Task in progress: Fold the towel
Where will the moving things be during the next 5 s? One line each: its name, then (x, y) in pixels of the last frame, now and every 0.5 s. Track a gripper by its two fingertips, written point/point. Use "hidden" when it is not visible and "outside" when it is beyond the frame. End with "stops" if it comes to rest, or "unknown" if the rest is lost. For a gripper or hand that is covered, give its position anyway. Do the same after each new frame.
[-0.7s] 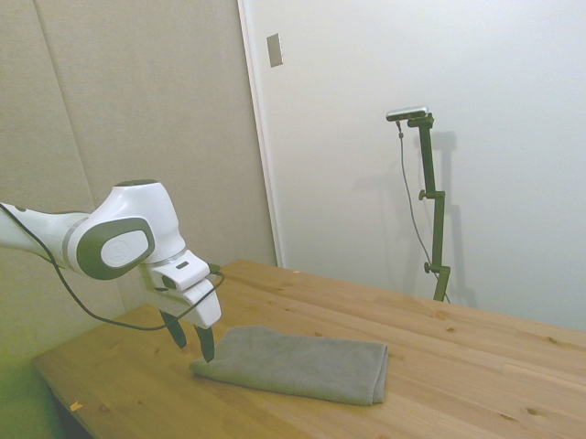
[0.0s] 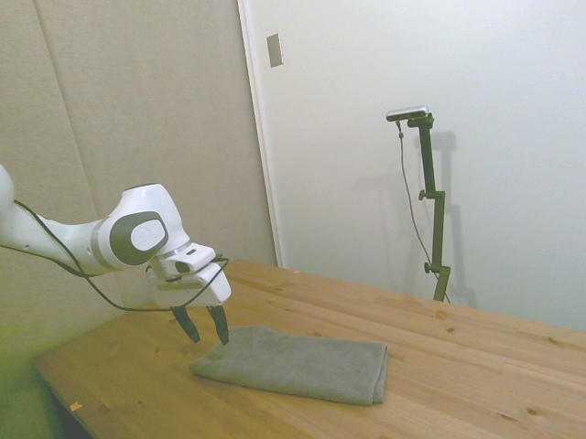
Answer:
grey towel: (293, 365) (293, 365) (293, 365) (293, 365) (294, 365) (294, 365) (294, 365) (296, 361) (303, 359) (318, 362) (334, 364)
gripper: (225, 340)/(198, 338) (226, 334)/(205, 341) (220, 337)/(202, 347) (227, 338)/(210, 349) (245, 342)/(228, 354) (244, 344)/(227, 354) (239, 347)/(231, 351) (238, 341)/(238, 341) (261, 322)/(261, 322) (298, 312)/(297, 312) (336, 329)/(336, 329)

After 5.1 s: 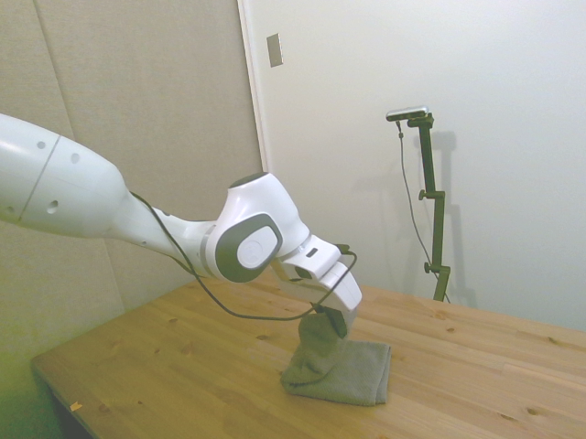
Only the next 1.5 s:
gripper: (343, 335)/(343, 335) (361, 343)/(361, 343) (367, 345)/(360, 341) (372, 339)/(351, 327)

